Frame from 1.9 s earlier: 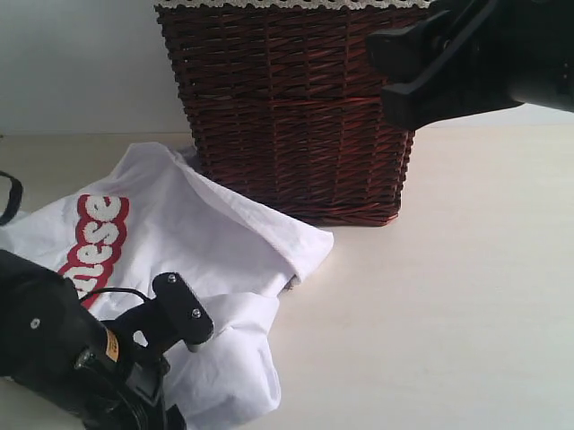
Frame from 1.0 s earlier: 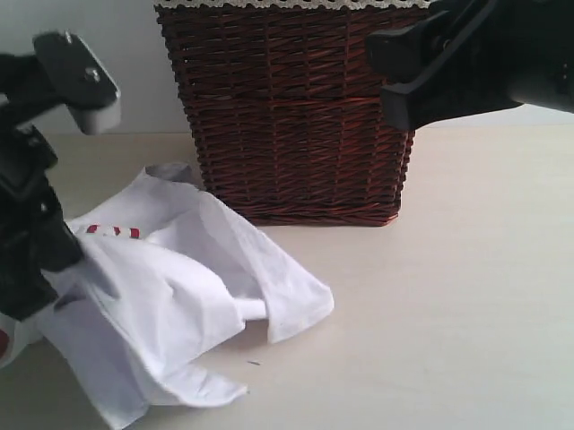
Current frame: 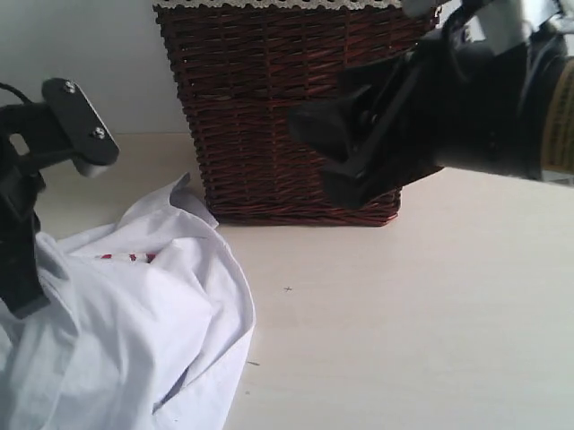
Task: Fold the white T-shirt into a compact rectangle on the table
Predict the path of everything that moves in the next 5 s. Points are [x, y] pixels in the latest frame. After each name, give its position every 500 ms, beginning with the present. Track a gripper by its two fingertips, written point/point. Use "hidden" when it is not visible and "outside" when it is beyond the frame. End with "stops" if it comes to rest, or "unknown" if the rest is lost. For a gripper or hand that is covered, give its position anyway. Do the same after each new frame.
white T-shirt: [112, 327] [112, 329] [112, 329] [112, 330] [109, 327] [85, 324] stops
robot's right gripper: [287, 115]/[340, 80] [276, 145]/[323, 113] [275, 143]/[322, 111] [274, 145]/[321, 111] [275, 146]/[321, 112] [271, 147]/[317, 112] [211, 238]/[229, 222] [181, 315]/[190, 308] [186, 336]/[193, 329] [230, 307]/[233, 304] [199, 167]/[203, 165]

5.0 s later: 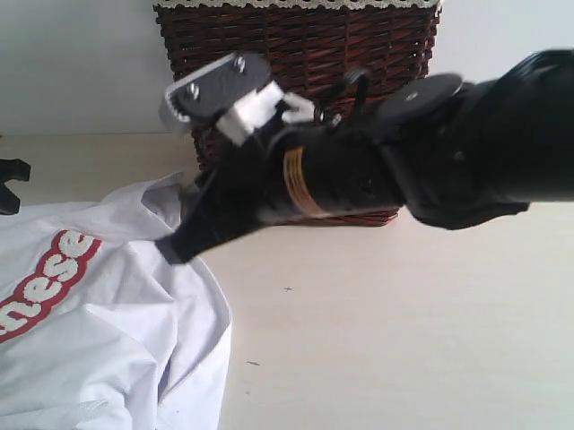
white T-shirt: [87, 324] [87, 324] [88, 324] [91, 325] [106, 327] [142, 326] [181, 323] [170, 317] [149, 307] [153, 308] [165, 312]
robot's right gripper: [199, 167]/[203, 165] [384, 197]/[388, 194] [201, 422]/[237, 375] outside/[205, 386] [247, 385]/[250, 380] [341, 245]/[341, 243] [333, 191]/[352, 170] [319, 210]/[319, 210] [314, 215]/[314, 215] [292, 351]/[292, 351] [368, 289]/[368, 289]

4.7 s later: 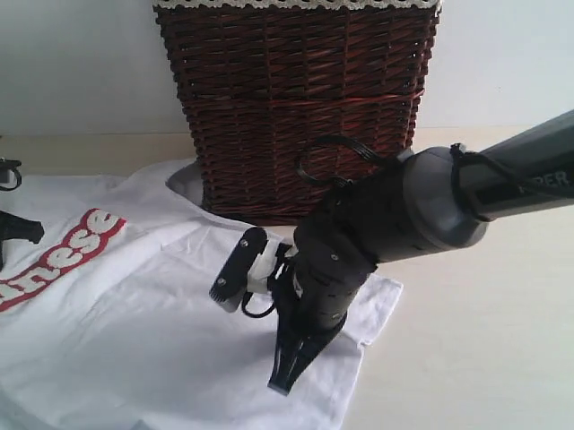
white T-shirt: [154, 309] [173, 314] [191, 319] [202, 323] [202, 325] [202, 326] stops
robot's left gripper: outside outside outside outside outside outside outside [24, 354]/[49, 426] outside outside outside
robot's right gripper: [315, 326]/[315, 326] [386, 280]/[386, 279] [387, 275]/[387, 275] [387, 275]/[387, 275] [387, 275]/[387, 275] [387, 275]/[387, 275] [387, 275]/[387, 275] [386, 274]/[387, 274] [383, 278]/[392, 269] [380, 282]/[396, 265] [379, 283]/[396, 265]

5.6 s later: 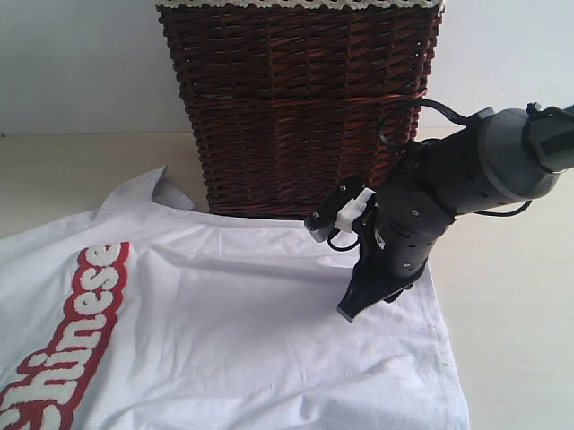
robot's right gripper: [379, 282]/[396, 264] [379, 282]/[396, 264] [372, 277]/[385, 256] [361, 186]/[368, 162] [415, 162]/[421, 143] [411, 173]/[419, 145] [407, 238]/[438, 172] [412, 315]/[414, 225] [459, 350]/[439, 261] [428, 358]/[418, 280] [435, 368]/[425, 291]

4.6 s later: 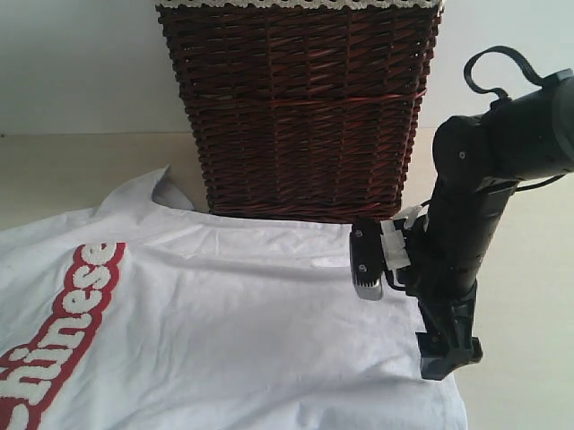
white T-shirt: [205, 330] [205, 330] [205, 330] [205, 330] [205, 330] [205, 330] [205, 330] [205, 330] [205, 330] [205, 328] [211, 313]
robot's right gripper: [433, 366]/[421, 287] [434, 367]/[425, 291] [435, 368]/[425, 292] [435, 368]/[425, 292] [435, 368]/[425, 292] [435, 368]/[425, 292] [435, 368]/[425, 292] [435, 368]/[425, 292] [434, 368]/[427, 292] [434, 341]/[432, 313] [448, 325]/[447, 319]

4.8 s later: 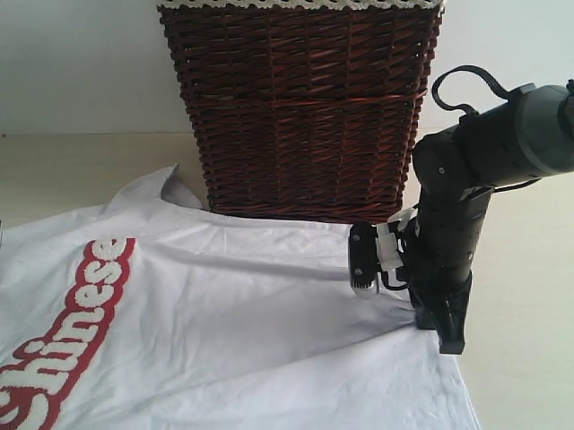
white T-shirt: [206, 326] [219, 294] [232, 247] [247, 149] [255, 168] [251, 161] [278, 224] [220, 276] [214, 265] [211, 258] [210, 263]
robot's left gripper: outside outside outside outside outside outside outside outside outside [47, 262]/[48, 262] [123, 404]/[123, 404]
robot's right gripper: [441, 328]/[440, 322] [467, 298]/[466, 291] [548, 142]/[548, 132] outside outside outside outside [479, 158]/[484, 152] [455, 116]/[479, 91] [447, 64]/[447, 63] [438, 70]/[438, 70]

